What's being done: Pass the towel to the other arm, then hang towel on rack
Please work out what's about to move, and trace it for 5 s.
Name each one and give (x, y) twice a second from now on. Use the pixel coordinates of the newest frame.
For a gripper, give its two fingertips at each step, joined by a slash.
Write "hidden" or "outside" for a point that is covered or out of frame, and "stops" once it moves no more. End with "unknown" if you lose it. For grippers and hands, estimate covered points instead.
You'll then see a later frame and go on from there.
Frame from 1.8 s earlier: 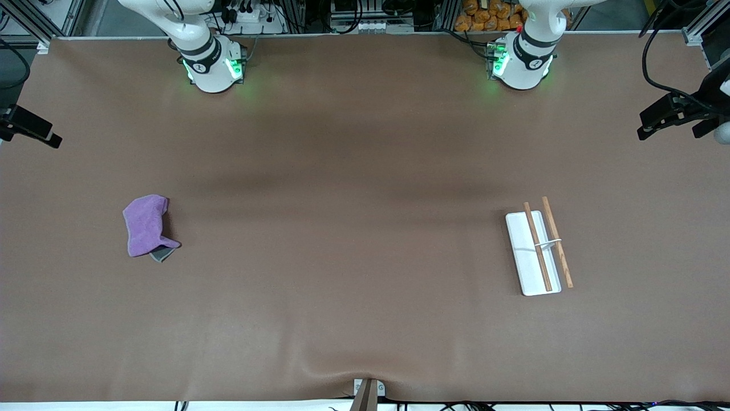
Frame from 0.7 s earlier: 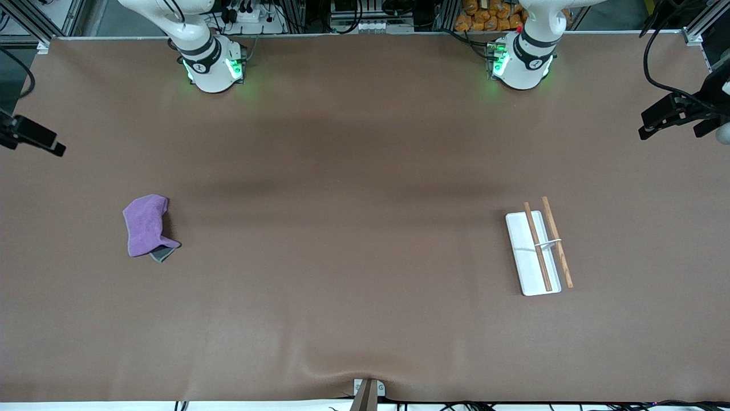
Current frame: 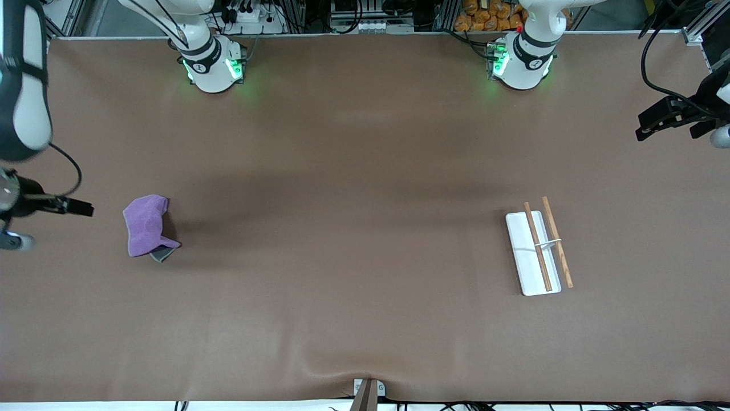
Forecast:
purple towel: (148, 226) (148, 226) (148, 226) (150, 228) (152, 229) (154, 232) (171, 243) (217, 236) (267, 226) (322, 197) (377, 164)
robot's left gripper: (640, 137)/(689, 134) (638, 138)/(688, 135) (637, 139)/(686, 137) (636, 140)/(685, 137) (636, 140)/(685, 138) (635, 141)/(684, 138) (636, 142)/(685, 139) (635, 143)/(684, 140) (633, 147)/(682, 144) (629, 154)/(677, 151) (606, 167)/(649, 165)
robot's right gripper: (46, 206)/(87, 212) (91, 232)/(126, 230) (138, 230)/(169, 225) (147, 232)/(177, 227) (158, 231)/(172, 228) (157, 237)/(157, 237) (150, 244)/(151, 243) (206, 234)/(207, 233) (246, 222)/(247, 222) (320, 186)/(320, 185) (381, 145)/(382, 144)

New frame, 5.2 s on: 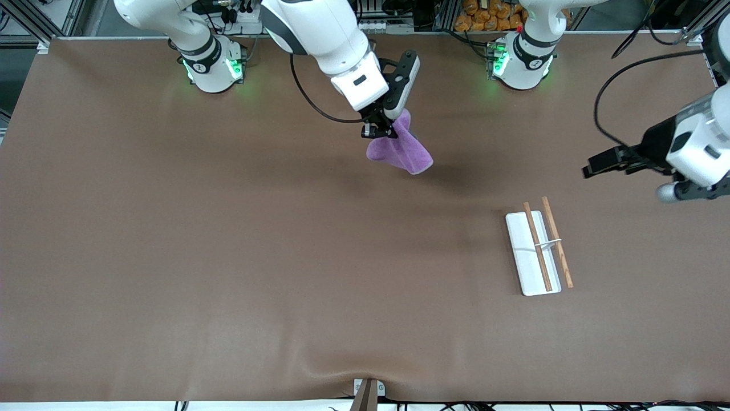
purple towel: (400, 150) (399, 153) (401, 156) (401, 156) (401, 156) (401, 157) (401, 157) (400, 158) (402, 156) (410, 160) (466, 205)
robot's left gripper: (584, 175)/(622, 170) (532, 181)/(561, 168) (473, 181)/(501, 159) (453, 185)/(476, 157) (436, 180)/(457, 149) (432, 177)/(451, 145) (428, 164)/(449, 132) (427, 156)/(442, 133) (431, 147)/(431, 147) (451, 162)/(451, 162) (478, 176)/(478, 176)
robot's right gripper: (394, 136)/(394, 136) (395, 138)/(395, 137) (398, 143)/(398, 142) (399, 143)/(399, 142) (399, 142)/(399, 142) (399, 142)/(399, 142) (399, 142)/(399, 142) (399, 142)/(399, 141) (399, 142)/(400, 141) (400, 142)/(400, 141) (394, 156)/(400, 135)

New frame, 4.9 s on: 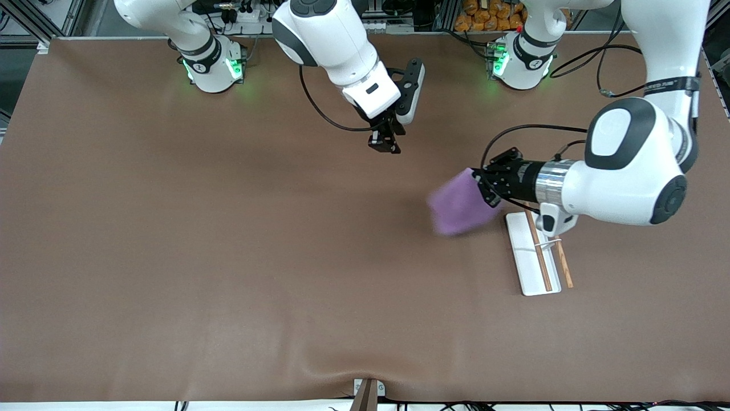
purple towel: (463, 203) (482, 211) (501, 219) (519, 227) (542, 229) (551, 229) (555, 229) (555, 229) (553, 229) (545, 230) (538, 231)
robot's left gripper: (472, 174)/(473, 173) (509, 189)/(509, 188) (539, 202)/(539, 202) (559, 212)/(559, 212) (585, 213)/(586, 213) (604, 211)/(605, 211) (617, 212)/(617, 212) (618, 213)/(618, 212) (614, 214)/(616, 213) (608, 215)/(630, 209) (651, 202)/(685, 194)
robot's right gripper: (397, 152)/(401, 136) (346, 189)/(363, 155) (246, 229)/(275, 198) (154, 215)/(191, 188) (79, 171)/(122, 155) (48, 128)/(96, 130) (22, 125)/(69, 130) (15, 127)/(64, 129) (11, 132)/(60, 134) (8, 139)/(59, 140) (10, 140)/(60, 141)

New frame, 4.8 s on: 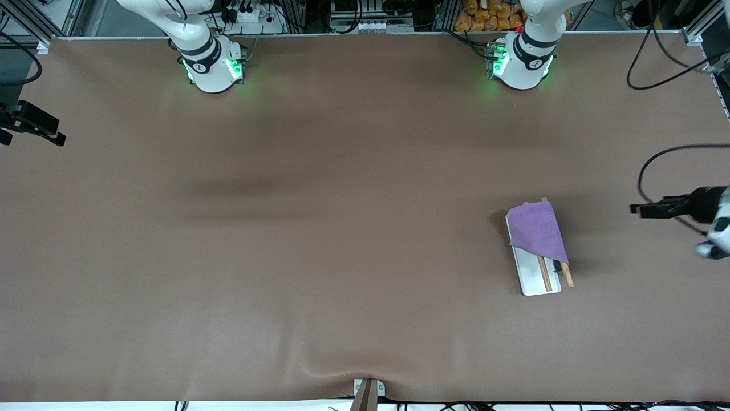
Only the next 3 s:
robot's left gripper: (635, 208)/(666, 200) (678, 179)/(719, 173) (698, 171)/outside (686, 162)/outside (667, 157)/(716, 155) (647, 157)/(695, 155) (634, 150)/(681, 148)

